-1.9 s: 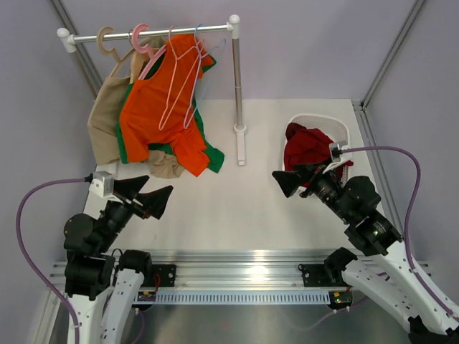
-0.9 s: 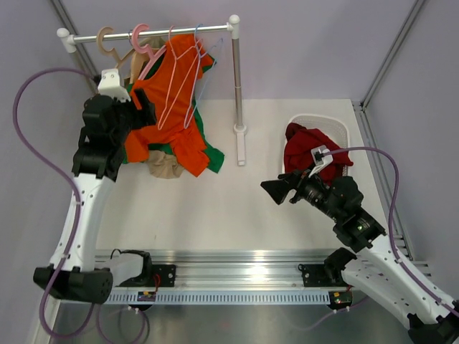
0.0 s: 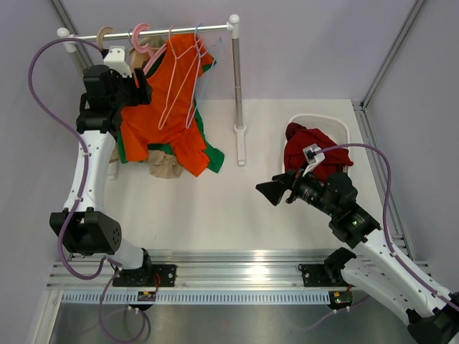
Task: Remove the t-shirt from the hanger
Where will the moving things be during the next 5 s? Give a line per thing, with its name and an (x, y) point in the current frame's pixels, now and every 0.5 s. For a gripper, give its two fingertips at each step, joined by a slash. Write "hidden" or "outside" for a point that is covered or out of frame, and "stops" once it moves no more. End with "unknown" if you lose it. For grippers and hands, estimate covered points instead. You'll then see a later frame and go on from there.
orange t-shirt: (165, 107) (169, 107) (173, 107) (175, 105) (168, 116) (162, 144) (163, 166) (168, 179) (169, 179) (170, 178) (173, 174)
thick pink plastic hanger: (157, 73) (160, 73) (163, 74) (160, 71) (148, 91) (142, 127) (150, 150) (157, 157) (158, 157) (159, 155) (161, 152)
robot's left gripper: (131, 88)/(151, 88) (137, 90)/(149, 91) (148, 91)/(158, 92) (151, 92)/(152, 92) (139, 104)/(140, 103) (132, 156)/(133, 156) (139, 182)/(140, 182) (144, 188)/(145, 189) (146, 189)/(147, 189) (145, 187)/(146, 187) (151, 185)/(151, 186)
robot's right gripper: (257, 185)/(272, 177) (257, 186)/(272, 178) (258, 186)/(273, 178) (258, 185)/(273, 176) (255, 182)/(271, 175) (221, 164)/(235, 157) (167, 157)/(176, 150) (152, 158)/(165, 153) (154, 165)/(167, 161) (157, 161)/(165, 155) (144, 168)/(153, 165)

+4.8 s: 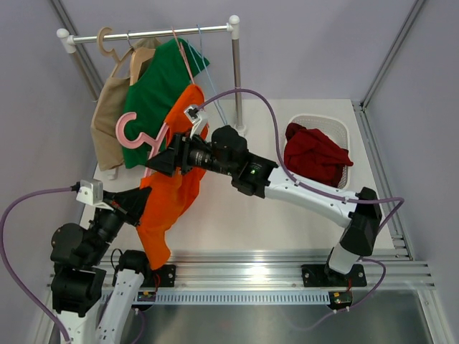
orange t-shirt: (171, 176) (177, 168) (182, 161) (188, 159) (194, 150) (190, 155) (187, 159) (187, 162) (184, 159) (178, 151) (175, 148)
thick pink plastic hanger: (160, 153) (164, 150) (168, 147) (173, 143) (178, 135) (174, 139) (172, 143) (172, 144) (168, 142) (163, 137) (160, 132)
robot's left gripper: (148, 186)/(149, 186) (152, 184)/(157, 185) (125, 160)/(143, 168) (131, 151)/(148, 153) (141, 164)/(156, 167) (139, 140)/(152, 140) (139, 135)/(147, 135) (151, 138)/(152, 138) (147, 136)/(148, 136) (141, 129)/(142, 129) (137, 126)/(138, 126)
robot's right gripper: (146, 163)/(157, 158) (145, 167)/(146, 167) (150, 176)/(151, 176) (160, 172)/(161, 171) (166, 161)/(167, 161) (162, 168)/(163, 168) (160, 171)/(160, 171) (161, 171)/(161, 171) (164, 183)/(177, 176) (173, 222)/(191, 204) (177, 222)/(183, 216)

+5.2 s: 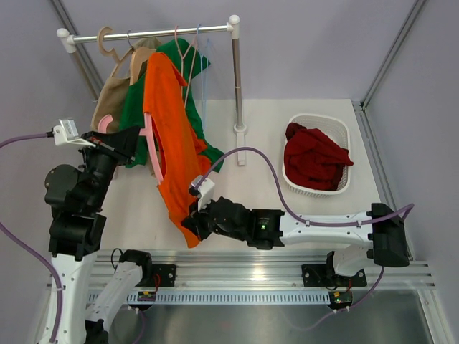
orange t-shirt: (174, 147) (183, 172) (199, 174) (206, 189) (204, 190) (207, 191) (229, 185) (293, 134) (321, 130) (317, 144) (314, 149)
thick pink plastic hanger: (159, 131) (147, 143) (144, 184) (146, 212) (141, 211) (137, 208) (137, 214) (140, 215) (143, 215) (143, 215) (142, 208)
robot's left gripper: (136, 125)/(136, 124) (131, 103)/(132, 102) (145, 141)/(146, 141) (149, 172)/(150, 172) (140, 169)/(141, 170) (127, 167)/(128, 167) (128, 178)/(129, 178) (132, 179)/(133, 179) (137, 179)/(137, 179) (137, 178)/(138, 178) (136, 171)/(137, 171)
robot's right gripper: (183, 222)/(183, 222) (221, 243)/(221, 243) (225, 183)/(225, 183) (191, 193)/(204, 174) (218, 205)/(237, 192) (197, 214)/(215, 200) (234, 196)/(234, 196) (311, 91)/(311, 91) (348, 93)/(348, 93) (325, 129)/(325, 129) (309, 151)/(310, 152)

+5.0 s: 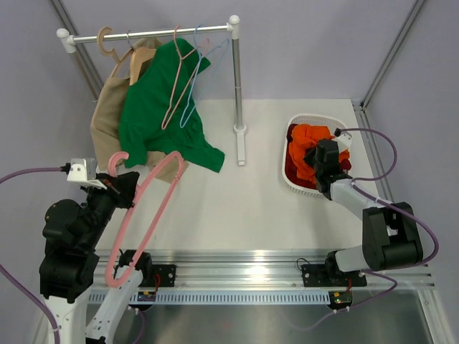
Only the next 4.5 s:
thick pink plastic hanger: (142, 209) (138, 187) (125, 168) (131, 139) (148, 106) (158, 81) (164, 81) (165, 78) (167, 76) (166, 75)
robot's left gripper: (136, 172)/(137, 172) (137, 145)/(138, 145) (112, 123)/(113, 123) (133, 99)/(134, 99) (153, 72)/(154, 72) (159, 44)/(160, 44) (166, 45)/(167, 45) (155, 56)/(180, 56) (141, 82)/(168, 80) (126, 158)/(152, 161)
robot's right gripper: (309, 151)/(310, 151) (310, 133)/(327, 145) (304, 141)/(322, 152) (296, 145)/(313, 154) (293, 147)/(310, 153) (289, 149)/(306, 154) (285, 151)/(302, 156) (285, 150)/(302, 154) (287, 146)/(303, 147) (295, 154)/(312, 152)

